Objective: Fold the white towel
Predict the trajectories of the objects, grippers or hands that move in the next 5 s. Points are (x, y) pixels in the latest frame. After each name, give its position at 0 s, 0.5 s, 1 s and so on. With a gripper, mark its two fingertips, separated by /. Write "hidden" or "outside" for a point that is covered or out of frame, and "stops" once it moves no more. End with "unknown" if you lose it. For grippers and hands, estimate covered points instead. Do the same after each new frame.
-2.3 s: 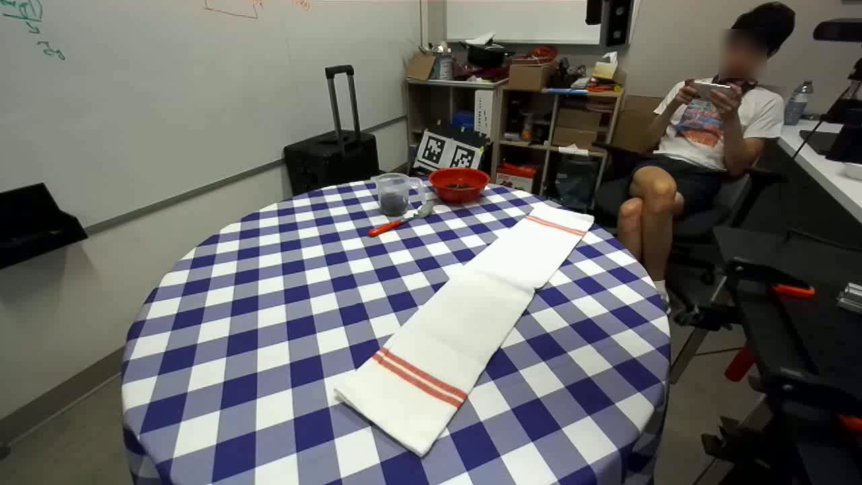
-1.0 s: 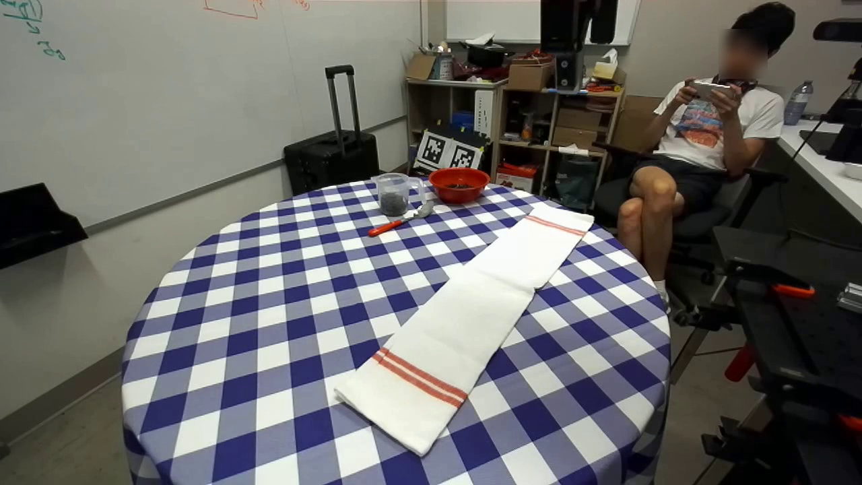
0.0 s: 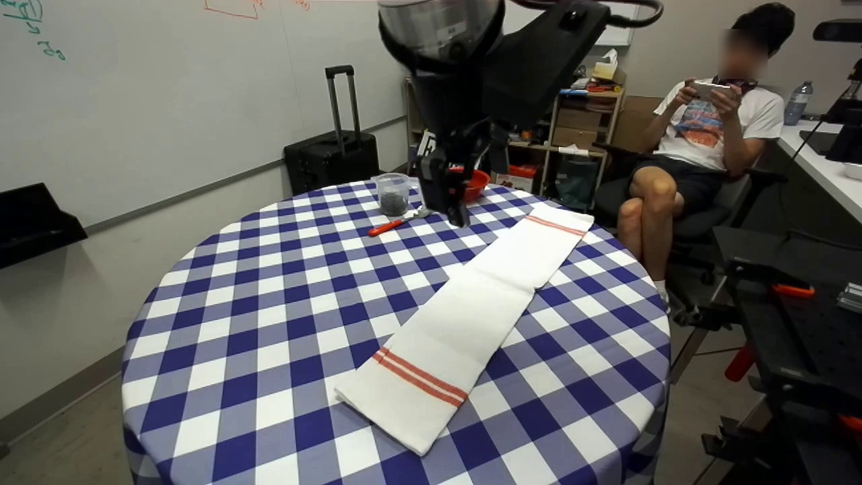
white towel with red stripes: (466, 321) (466, 321) (466, 321) (466, 321) (466, 321) (466, 321) (466, 321) (466, 320) (464, 316) (456, 309) (436, 302)
gripper: (497, 173)/(461, 221) (431, 205)/(389, 254) (403, 251)/(356, 305) (403, 291)/(359, 353) (400, 328)/(360, 394) (398, 355)/(361, 425) (389, 360)/(357, 420) (379, 376)/(367, 398) (372, 386)/(371, 388) (335, 360)/(334, 362) (302, 309)/(301, 311)

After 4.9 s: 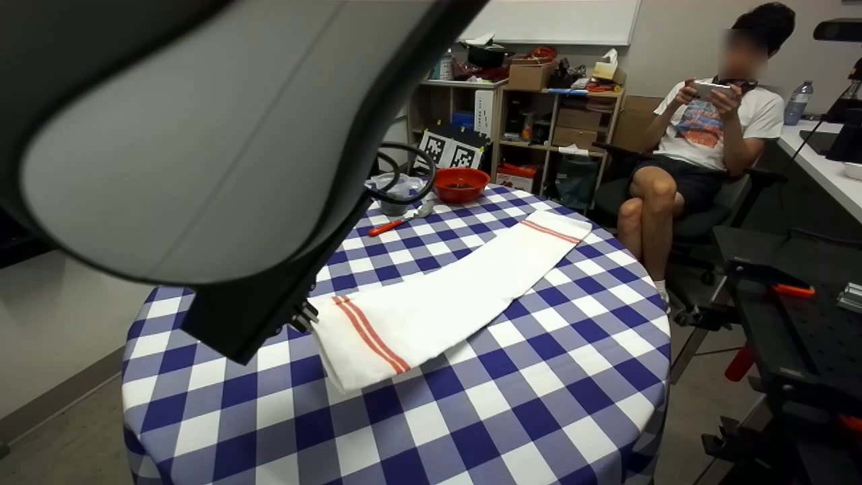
white towel with red stripes: (442, 304) (418, 295) (392, 286) (380, 266) (357, 233) (368, 195) (418, 164) (473, 152) (528, 150) (543, 138) (542, 155)
gripper: (310, 322)/(309, 324) (271, 271)/(269, 273) (236, 223)/(234, 225) (224, 156)/(222, 158) (199, 58)/(197, 60) outside outside outside outside outside outside

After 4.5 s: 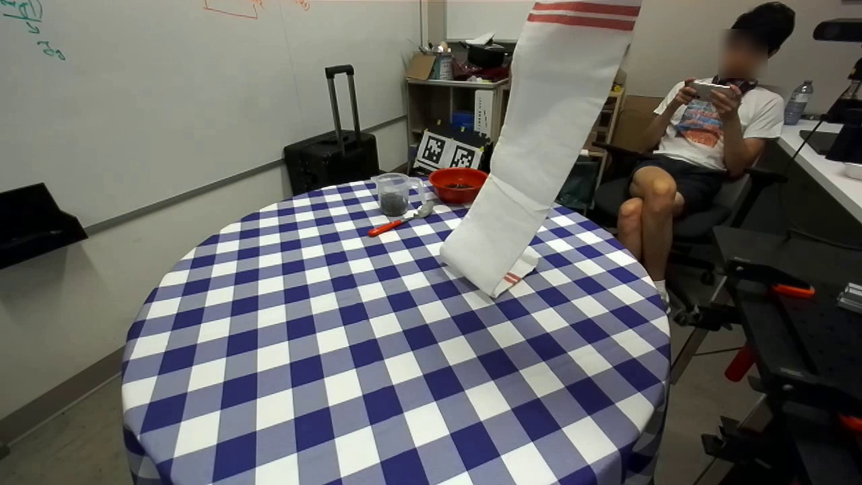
white towel with red stripes: (544, 137) (542, 157) (537, 166) (531, 172) (527, 174) (522, 177) (517, 187) (511, 199) (505, 210) (491, 219) (486, 228)
gripper: outside outside (551, 29)/(551, 31) (545, 22)/(545, 24) (538, 8)/(538, 10) (539, 26)/(539, 28) (531, 55)/(531, 57) (515, 87)/(515, 89) (491, 97)/(490, 99) (477, 107)/(477, 108) (471, 127)/(470, 128)

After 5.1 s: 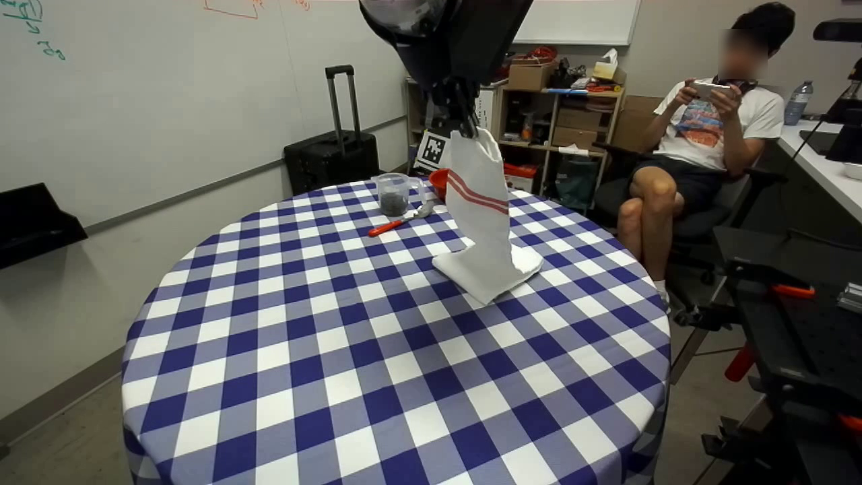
white towel with red stripes: (485, 229) (483, 237) (481, 245) (480, 251) (486, 249) (489, 252) (489, 257) (492, 262) stops
gripper: (470, 131)/(470, 132) (466, 158)/(465, 159) (467, 179)/(466, 180) (480, 184)/(479, 185) (496, 181)/(496, 182) (507, 191)/(507, 192) (504, 201)/(503, 203) (509, 214)/(509, 215) (507, 221)/(507, 222) (503, 224)/(502, 227) (505, 211)/(498, 237)

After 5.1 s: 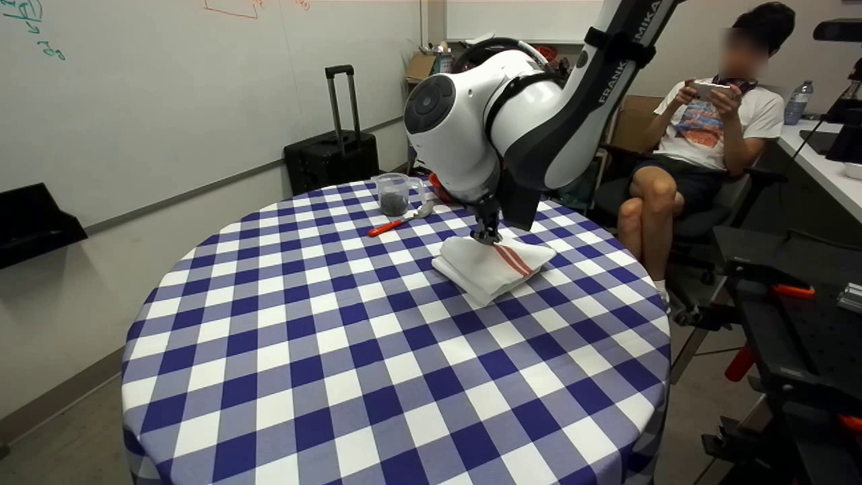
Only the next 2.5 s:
gripper: (506, 209)/(497, 238) (515, 191)/(488, 226) (523, 157)/(489, 188) (539, 109)/(503, 132) (575, 54)/(551, 58) (616, 26)/(606, 28)

